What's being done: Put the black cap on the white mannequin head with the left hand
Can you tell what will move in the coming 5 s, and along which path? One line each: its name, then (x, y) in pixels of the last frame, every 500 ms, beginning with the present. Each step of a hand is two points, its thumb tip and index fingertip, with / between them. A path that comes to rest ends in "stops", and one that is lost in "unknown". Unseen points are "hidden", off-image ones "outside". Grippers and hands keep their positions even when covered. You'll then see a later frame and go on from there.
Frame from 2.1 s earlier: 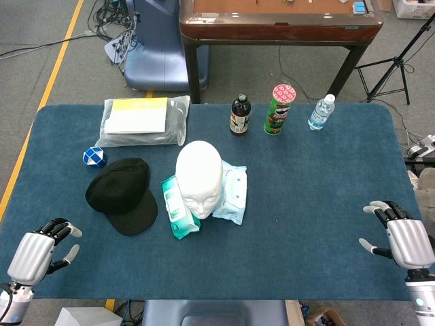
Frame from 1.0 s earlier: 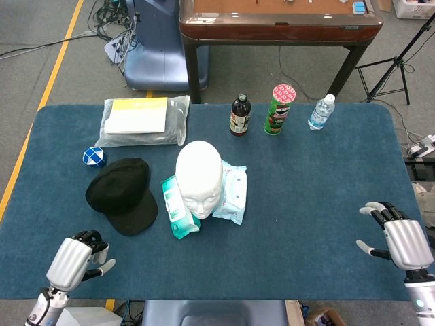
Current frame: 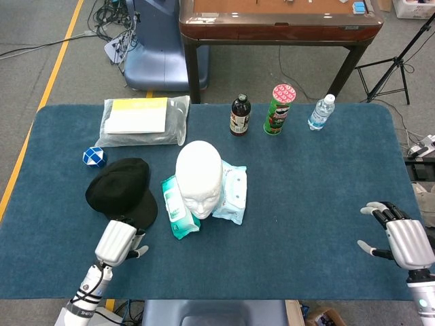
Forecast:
black cap: (122, 195) (122, 195) (122, 195) (121, 193) (115, 189) (109, 185) (108, 185) (108, 185) (108, 185) (107, 182) (106, 177)
left robot hand: (148, 247)/(135, 248) (149, 240)/(138, 239) (147, 235)/(138, 233) (144, 232)/(136, 229) (132, 227)/(123, 224) (117, 224)/(108, 221) (116, 228)/(107, 226) (123, 230)/(115, 227) (122, 224)/(114, 221) (118, 218)/(110, 213) (113, 213)/(109, 200)

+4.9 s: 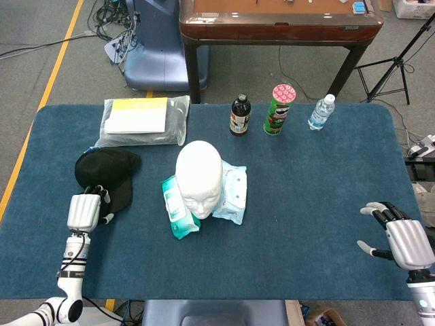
black cap: (106, 179) (104, 173) (105, 170) (100, 168) (94, 170) (98, 168) (116, 153) (147, 147) (175, 149) (193, 163) (203, 175)
left robot hand: (113, 215)/(109, 201) (113, 205)/(111, 196) (112, 201)/(111, 194) (103, 191)/(102, 185) (92, 181)/(91, 176) (90, 175)/(88, 169) (109, 162)/(109, 156) (143, 158)/(143, 151) (177, 169)/(178, 161) (204, 196)/(206, 189) (219, 218)/(222, 211)
right robot hand: (358, 241)/(360, 211) (359, 241)/(362, 211) (360, 240)/(364, 210) (359, 242)/(363, 211) (359, 242)/(362, 211) (359, 242)/(362, 211) (360, 242)/(364, 211) (363, 241)/(367, 210) stops

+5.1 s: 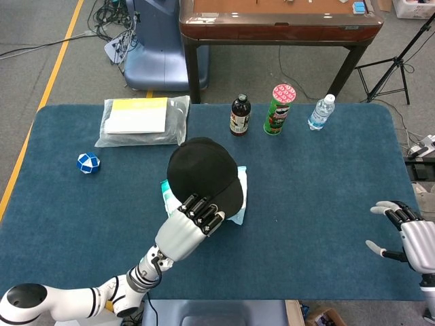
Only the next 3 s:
black cap: (204, 177) (210, 186) (203, 185) stops
left robot hand: (220, 221)/(224, 215) (230, 232)/(235, 228) (222, 230)/(228, 224) (211, 229)/(223, 210) (181, 234)/(195, 207) (138, 236)/(147, 207) (104, 246)/(107, 217)

